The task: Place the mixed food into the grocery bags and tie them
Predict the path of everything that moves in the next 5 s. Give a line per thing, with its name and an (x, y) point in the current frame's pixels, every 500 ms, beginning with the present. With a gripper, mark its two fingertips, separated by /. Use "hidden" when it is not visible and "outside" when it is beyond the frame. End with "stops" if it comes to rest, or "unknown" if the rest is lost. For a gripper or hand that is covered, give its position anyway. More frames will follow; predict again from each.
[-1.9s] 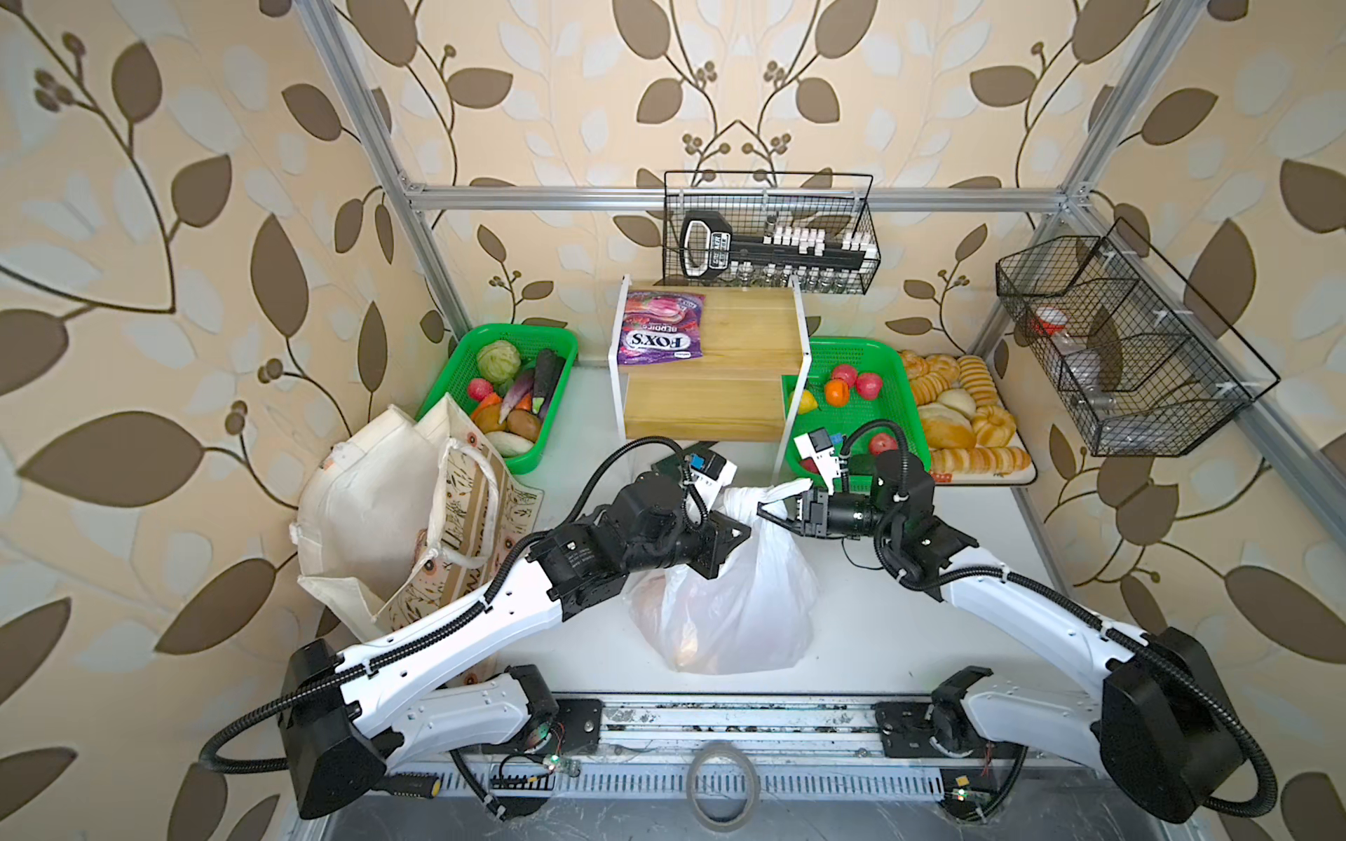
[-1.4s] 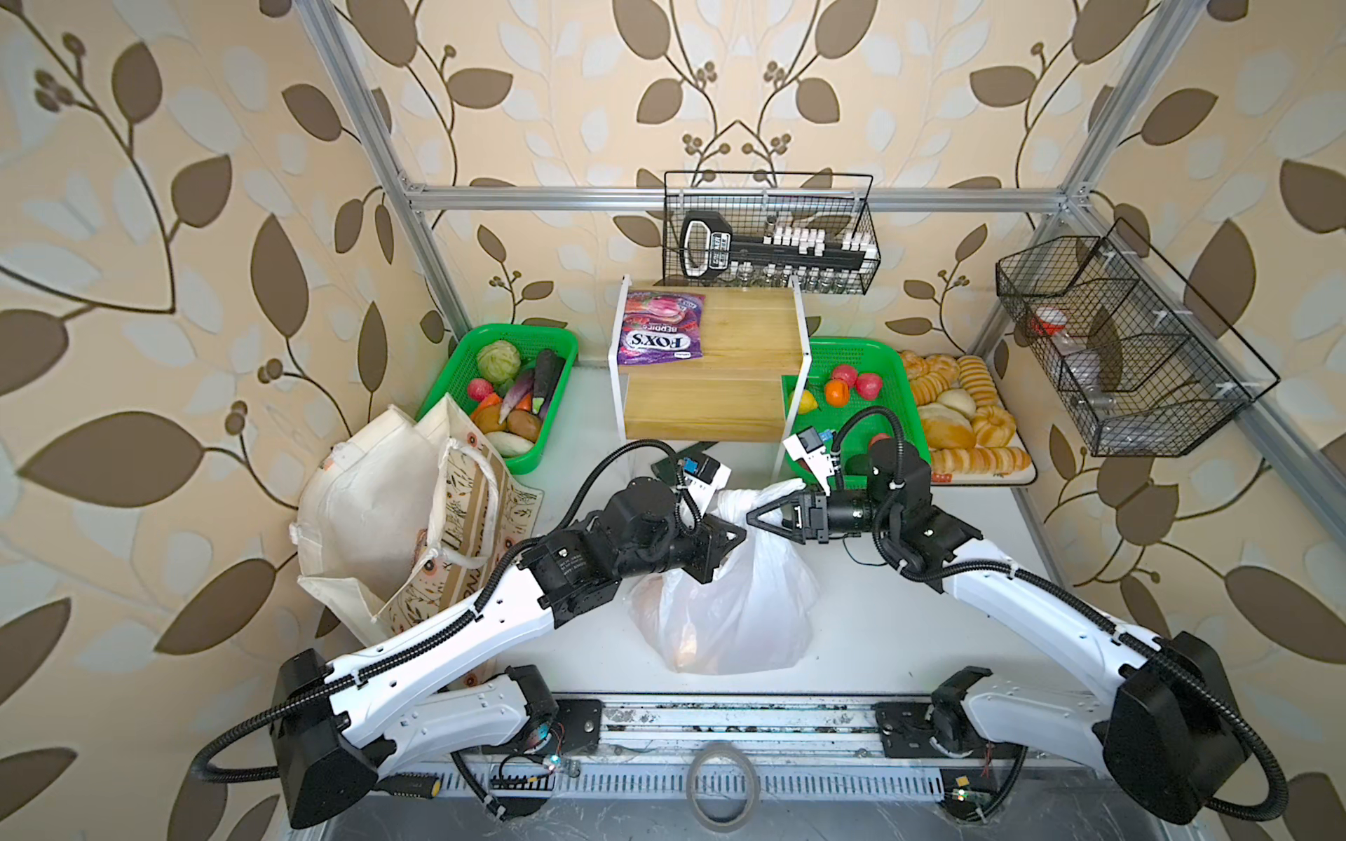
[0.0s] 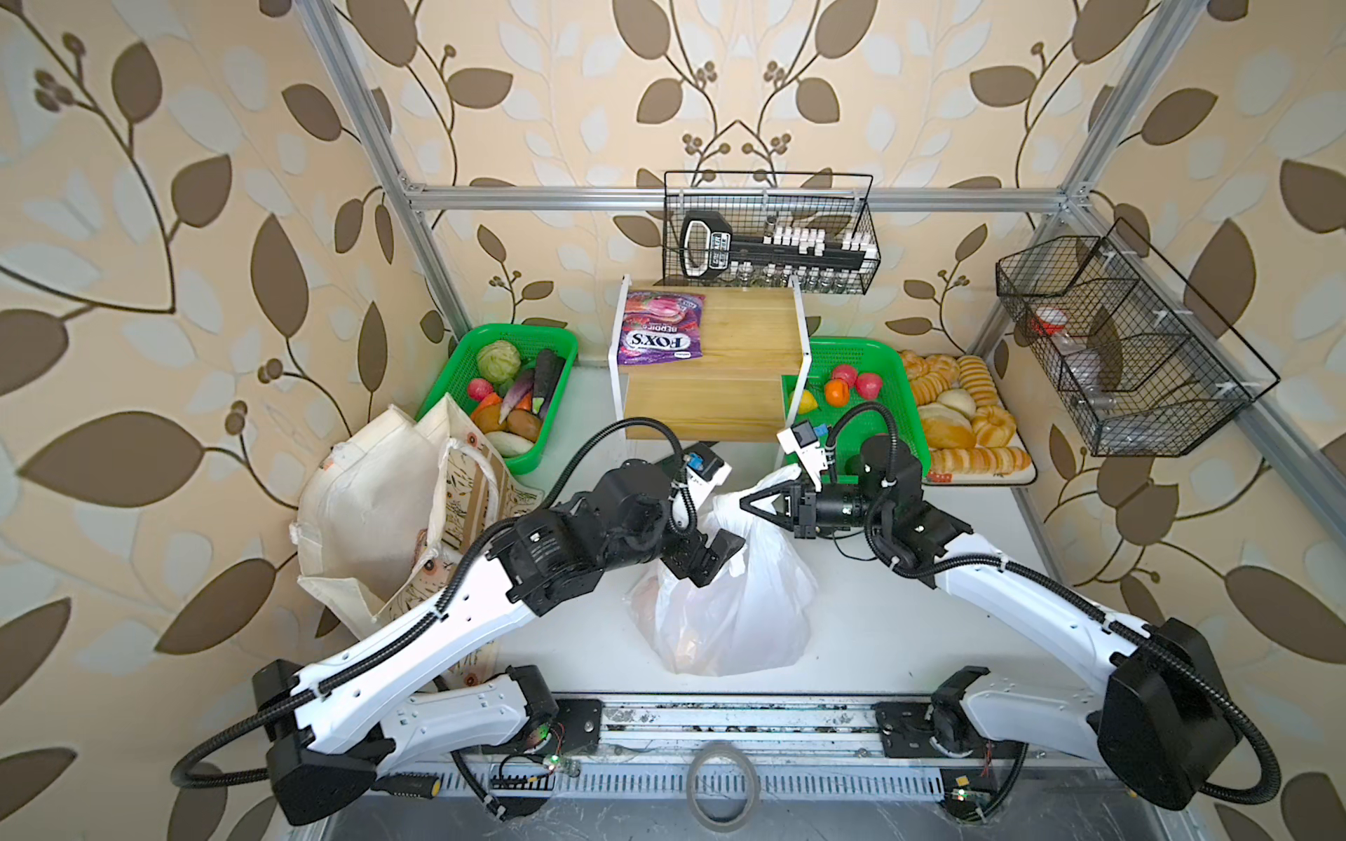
robot's left gripper: (698, 500)/(741, 544) (708, 503)/(736, 547) (723, 517)/(730, 529) (724, 515)/(725, 516) (719, 499)/(720, 500) (727, 500)/(728, 501) (730, 509)/(731, 510) stops
robot's right gripper: (741, 504)/(741, 503) (741, 504)/(741, 503) (741, 504)/(742, 503) (755, 538)/(761, 517) (744, 557)/(744, 555) (740, 595)/(738, 583) (785, 547)/(787, 533) (735, 547)/(735, 545) (741, 539)/(743, 530) (743, 530)/(751, 512) (735, 529)/(742, 512)

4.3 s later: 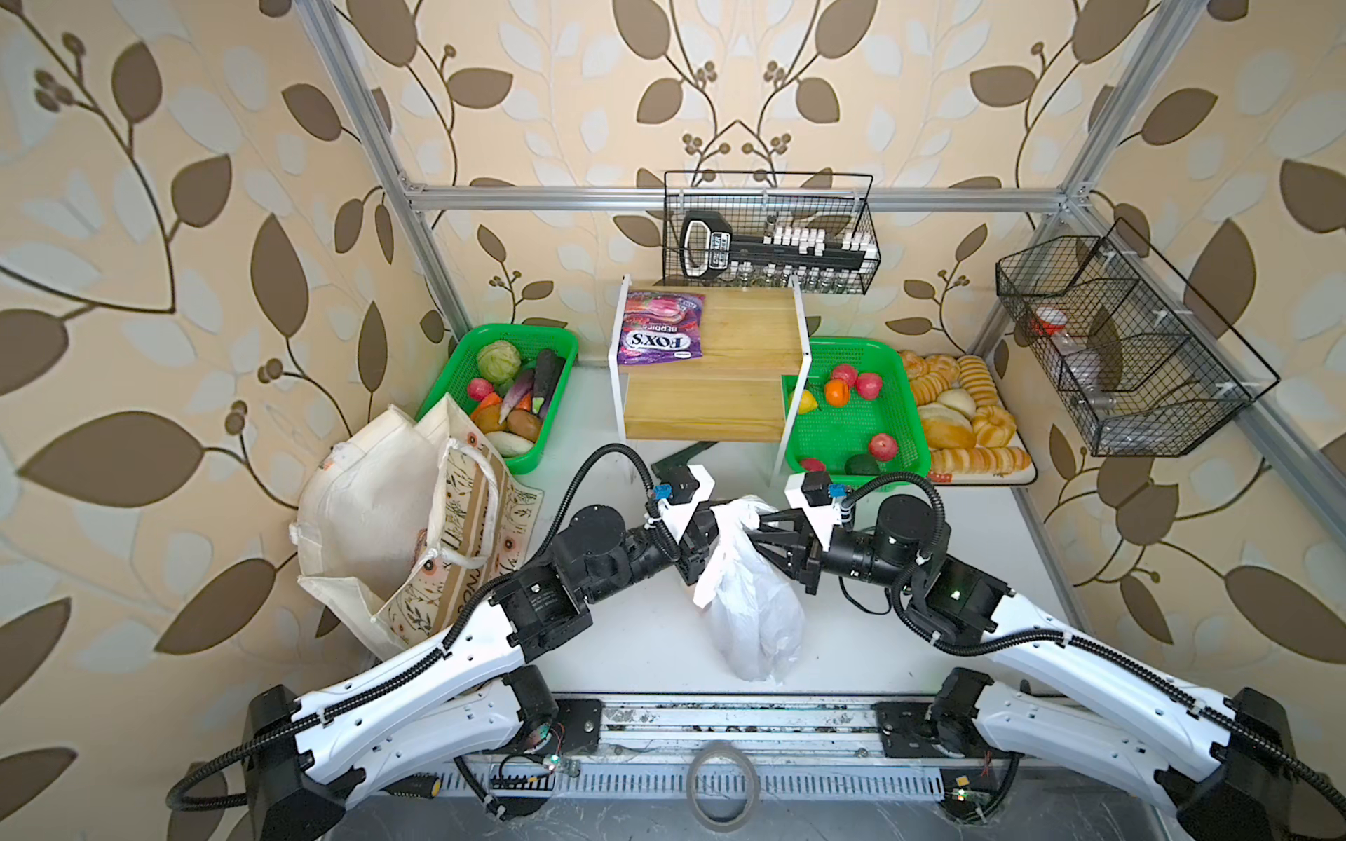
white plastic grocery bag: (747, 591) (749, 591) (751, 593) (752, 594) (753, 591) (755, 584) (757, 580) (763, 578) (763, 572) (726, 555) (721, 557)
robot's left gripper: (739, 505)/(740, 506) (741, 508)/(741, 510) (741, 513)/(742, 514) (740, 515)/(741, 516) (705, 510)/(732, 541) (690, 522)/(722, 556) (722, 541)/(728, 545) (703, 529)/(704, 529) (701, 522)/(702, 523) (659, 526)/(661, 526) (660, 546)/(661, 546)
robot's right gripper: (743, 539)/(749, 523) (737, 532)/(744, 512) (735, 526)/(740, 513) (736, 525)/(737, 523) (752, 510)/(753, 508) (764, 500)/(765, 498) (774, 501)/(775, 500) (795, 522)/(796, 521) (826, 510)/(827, 509) (827, 504)/(828, 503) (803, 527)/(816, 523)

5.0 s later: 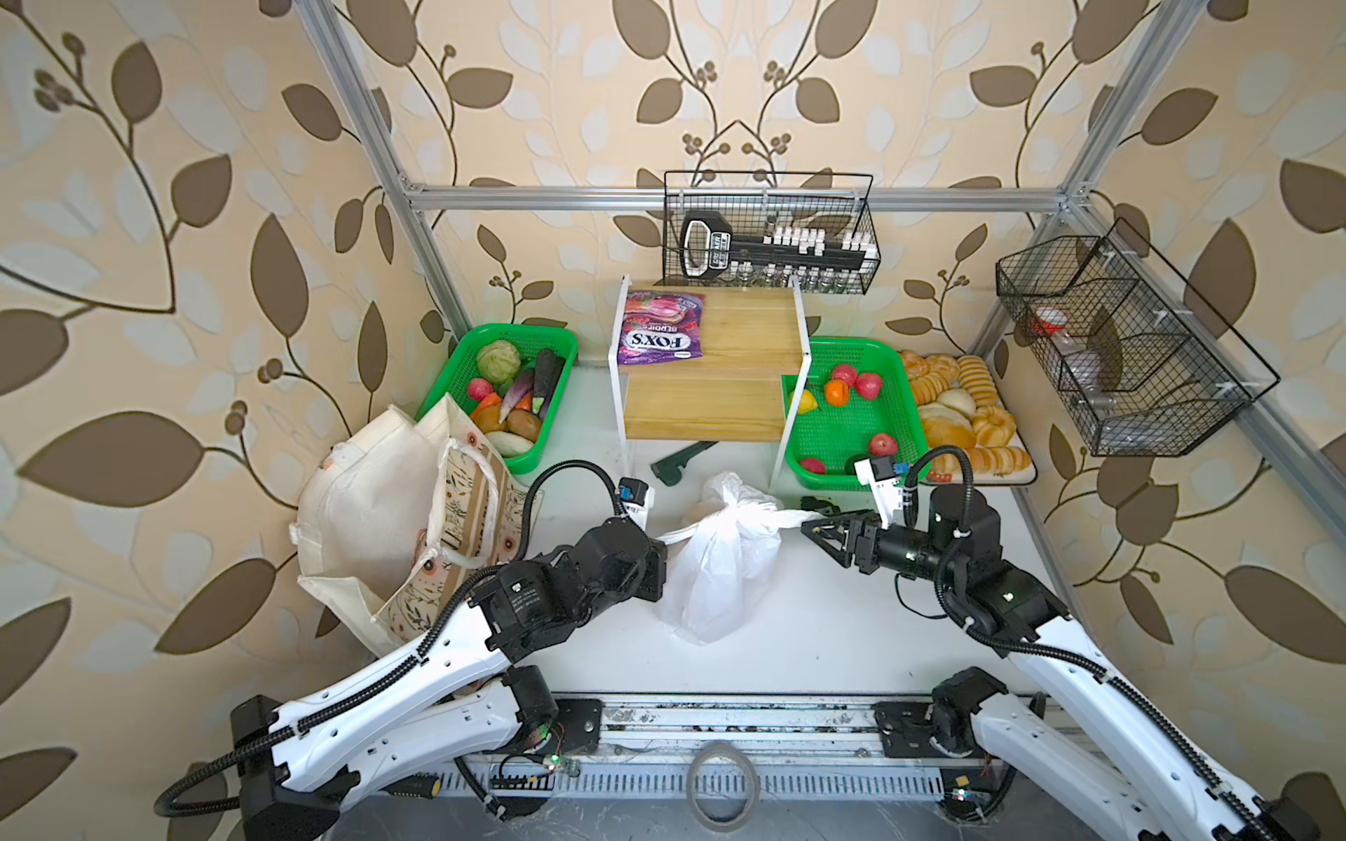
robot's left gripper: (660, 546)/(661, 546) (665, 544)/(666, 544) (665, 543)/(666, 543) (655, 544)/(656, 544) (635, 557)/(636, 557) (631, 574)/(632, 573) (623, 551)/(624, 550) (606, 559)/(607, 559) stops
robot's right gripper: (803, 527)/(816, 523) (789, 512)/(795, 525) (792, 514)/(792, 515) (806, 514)/(807, 515) (807, 514)/(808, 514) (813, 547)/(814, 548) (819, 511)/(820, 511) (815, 501)/(824, 517) (800, 498)/(810, 516) (767, 509)/(778, 522) (787, 508)/(788, 509)

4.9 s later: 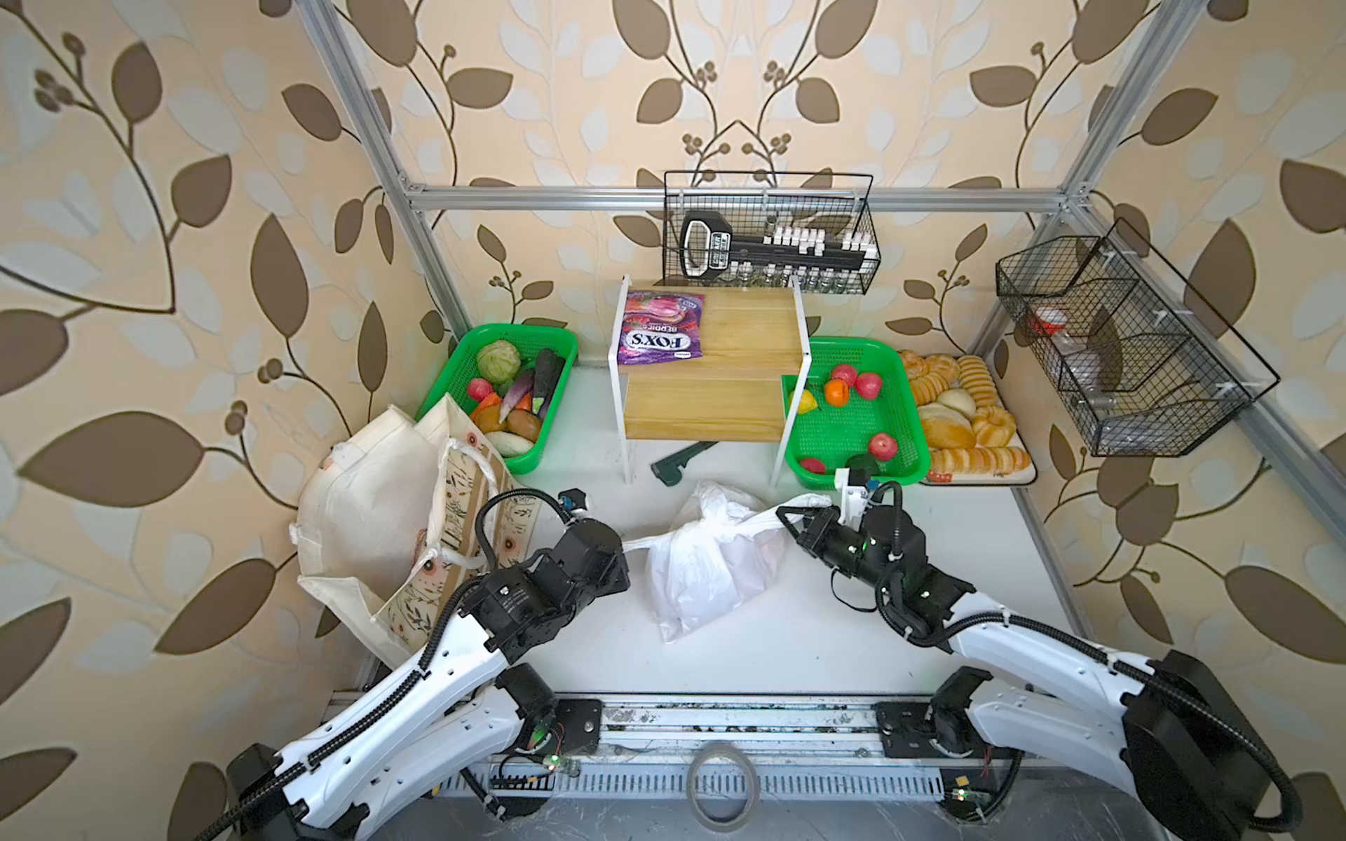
white plastic grocery bag: (713, 559) (717, 559) (719, 559) (718, 559) (714, 561) (710, 565) (690, 554) (659, 519) (585, 467) (552, 431) (501, 436)
robot's left gripper: (609, 554)/(610, 554) (618, 556)/(619, 556) (596, 552)/(633, 548) (630, 515)/(684, 522) (686, 514)/(737, 538) (707, 543)/(725, 556) (700, 523)/(704, 525) (658, 495)/(661, 497) (577, 431)/(581, 432) (513, 382)/(517, 382) (409, 347)/(413, 347)
robot's right gripper: (780, 510)/(781, 511) (790, 515)/(791, 516) (807, 507)/(826, 525) (862, 495)/(885, 516) (865, 502)/(890, 526) (863, 499)/(888, 521) (860, 498)/(884, 520) (846, 487)/(871, 502) (814, 489)/(843, 491) (800, 487)/(830, 488) (801, 485)/(831, 486)

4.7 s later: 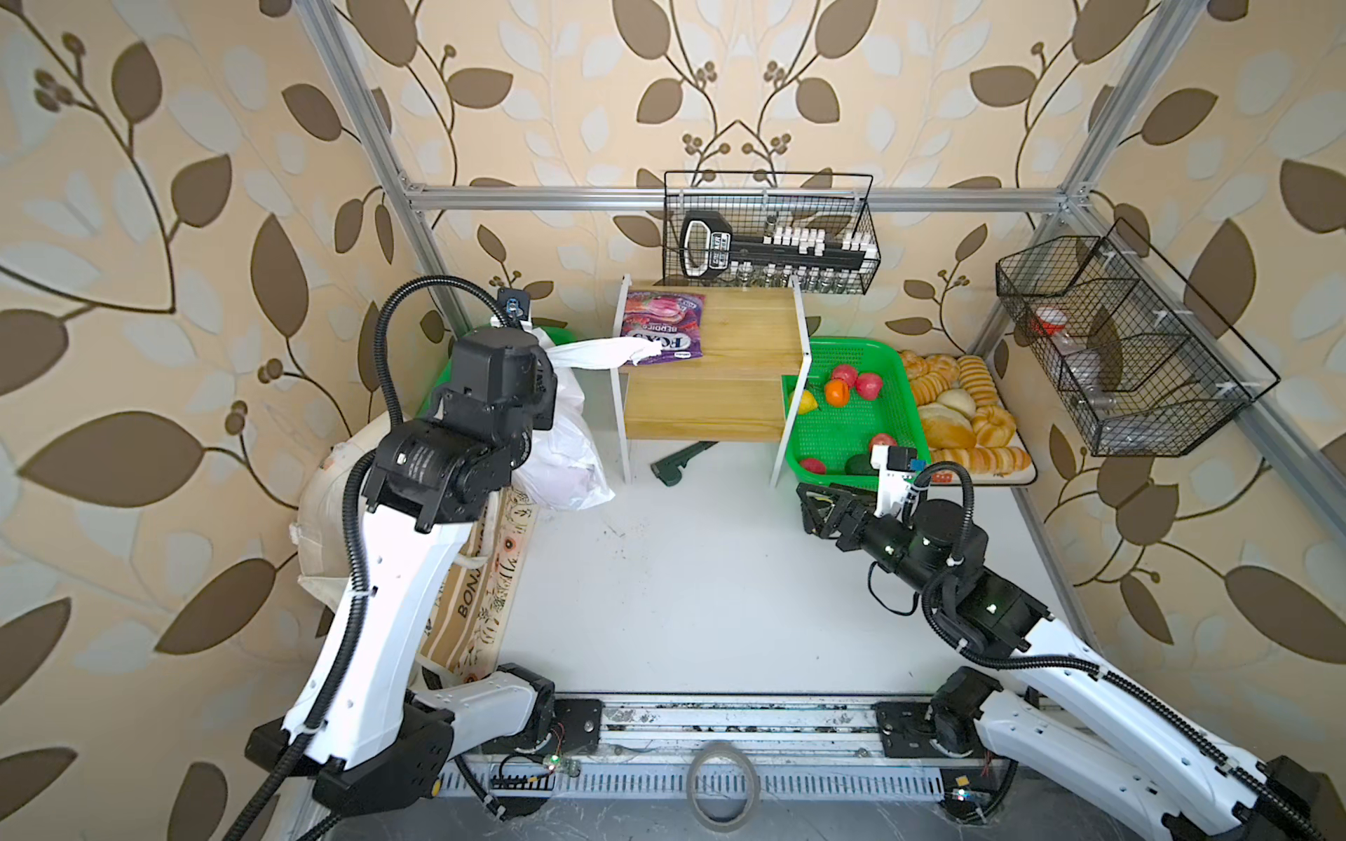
white plastic grocery bag: (545, 423) (472, 445) (400, 467) (413, 479) (427, 484) (434, 493) (429, 491) (430, 499) stops
robot's left gripper: (508, 370)/(511, 370) (311, 360)/(315, 359) (356, 444)/(359, 443) (447, 475)/(450, 474) (444, 461)/(446, 459) (435, 496)/(462, 469) (377, 468)/(423, 431) (426, 528)/(460, 492) (375, 472)/(410, 440) (413, 514)/(442, 485) (490, 412)/(543, 384)
robot's right gripper: (799, 488)/(828, 488) (795, 478)/(826, 478) (790, 478)/(821, 477) (794, 484)/(824, 481) (792, 484)/(822, 481) (792, 484)/(822, 481) (792, 484)/(823, 481) (794, 483)/(825, 481) (791, 484)/(821, 482) (796, 483)/(826, 480) (842, 463)/(883, 464)

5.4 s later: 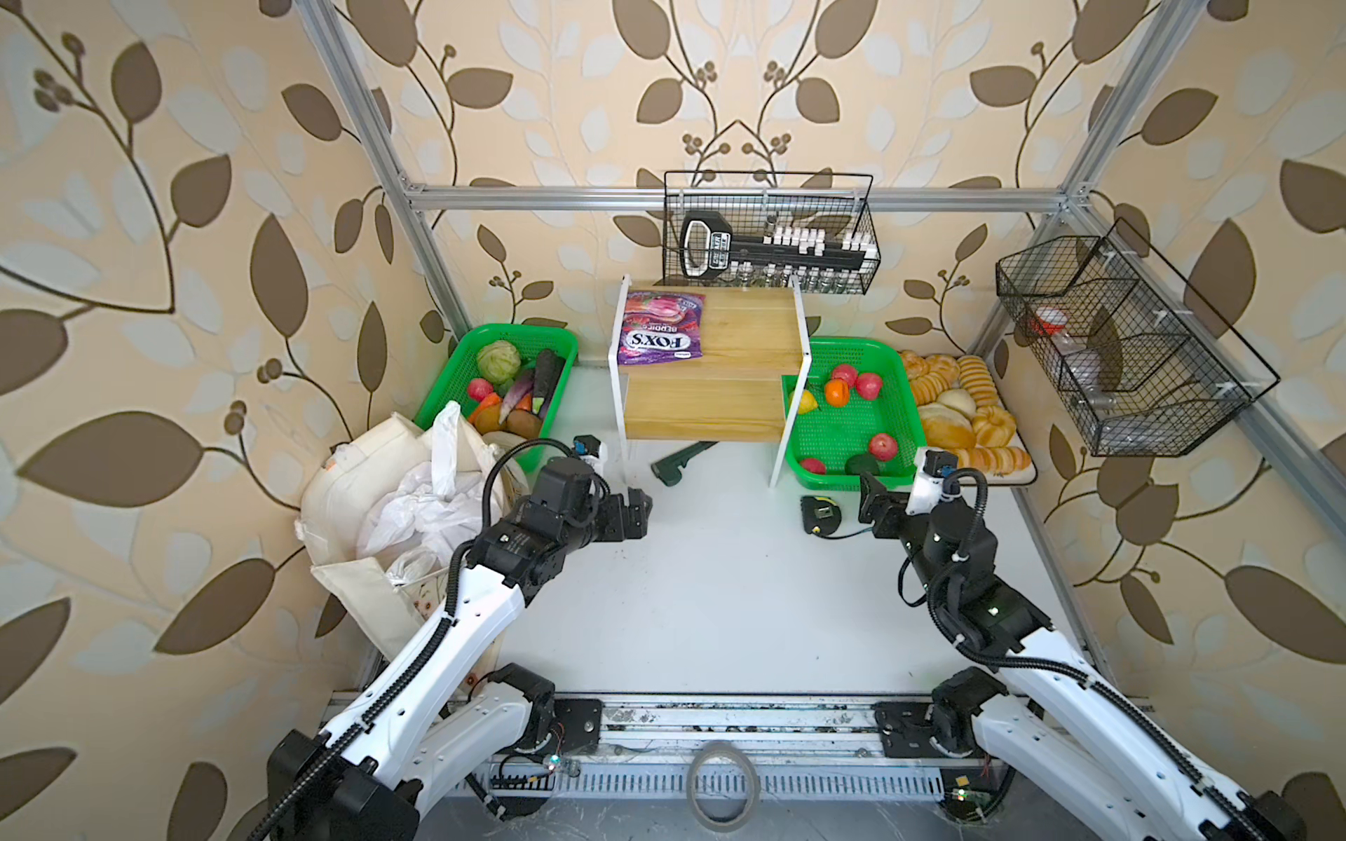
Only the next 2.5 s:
robot's left gripper: (595, 503)/(648, 501) (526, 508)/(580, 493) (501, 492)/(554, 475) (507, 487)/(558, 475) (525, 494)/(574, 484) (525, 491)/(574, 482)
robot's right gripper: (863, 474)/(913, 477) (880, 475)/(931, 482) (885, 464)/(937, 466) (878, 504)/(926, 505) (881, 492)/(935, 496) (881, 492)/(936, 496)

